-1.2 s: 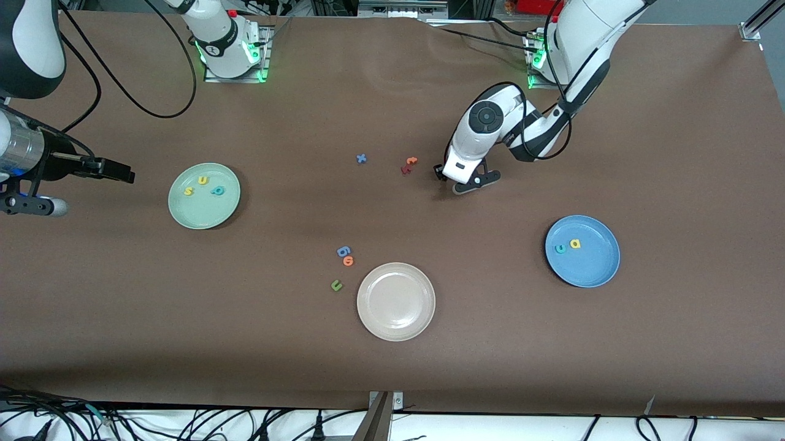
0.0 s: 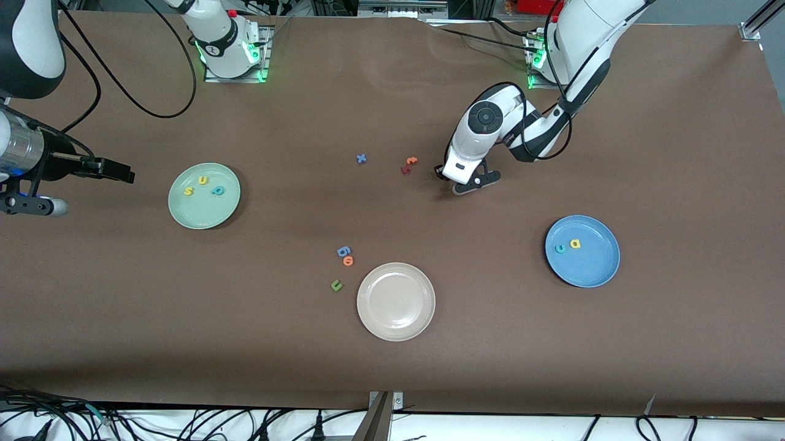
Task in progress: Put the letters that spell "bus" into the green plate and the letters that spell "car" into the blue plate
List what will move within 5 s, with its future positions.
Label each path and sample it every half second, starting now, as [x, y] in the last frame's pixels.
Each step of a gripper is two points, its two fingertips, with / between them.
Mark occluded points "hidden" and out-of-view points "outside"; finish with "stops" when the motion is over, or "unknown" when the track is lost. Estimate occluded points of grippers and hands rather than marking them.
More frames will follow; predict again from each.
robot's left gripper: [447, 177]/[456, 174] [448, 177]/[456, 174] [451, 178]/[459, 175] [466, 194]/[475, 191] [519, 220]/[529, 220] [564, 229]/[575, 231] [582, 236]/[593, 239] [579, 238]/[603, 243] [579, 237]/[616, 245] [597, 230]/[636, 234] [631, 204]/[674, 204]

